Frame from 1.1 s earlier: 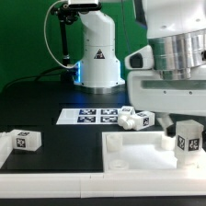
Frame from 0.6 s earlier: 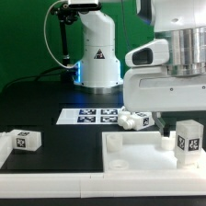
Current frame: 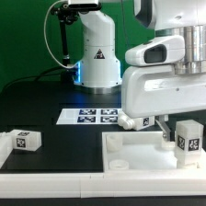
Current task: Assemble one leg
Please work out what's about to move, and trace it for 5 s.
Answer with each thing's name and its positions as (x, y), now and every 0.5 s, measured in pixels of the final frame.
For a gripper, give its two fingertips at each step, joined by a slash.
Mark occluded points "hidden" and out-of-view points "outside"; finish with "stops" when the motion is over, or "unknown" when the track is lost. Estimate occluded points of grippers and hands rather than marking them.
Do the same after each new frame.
gripper: (173, 140)/(204, 135) (178, 138)/(197, 138) (176, 136)/(189, 141) (174, 135)/(202, 141) (167, 138)/outside (176, 138)/outside (182, 134)/(200, 137) (185, 136)/(197, 141) (168, 138)/(204, 142) (172, 141)/outside (180, 140)/(199, 139)

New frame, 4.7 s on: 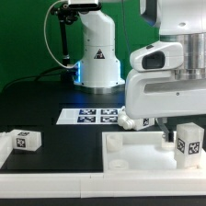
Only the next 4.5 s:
gripper: (173, 141)/outside (180, 139)/(198, 141) (185, 137)/(194, 144) (176, 136)/outside (172, 139)/outside (178, 142)/(202, 142) (181, 140)/(198, 143) (186, 139)/(191, 146) (188, 138)/(189, 146) (186, 119)/(193, 133)

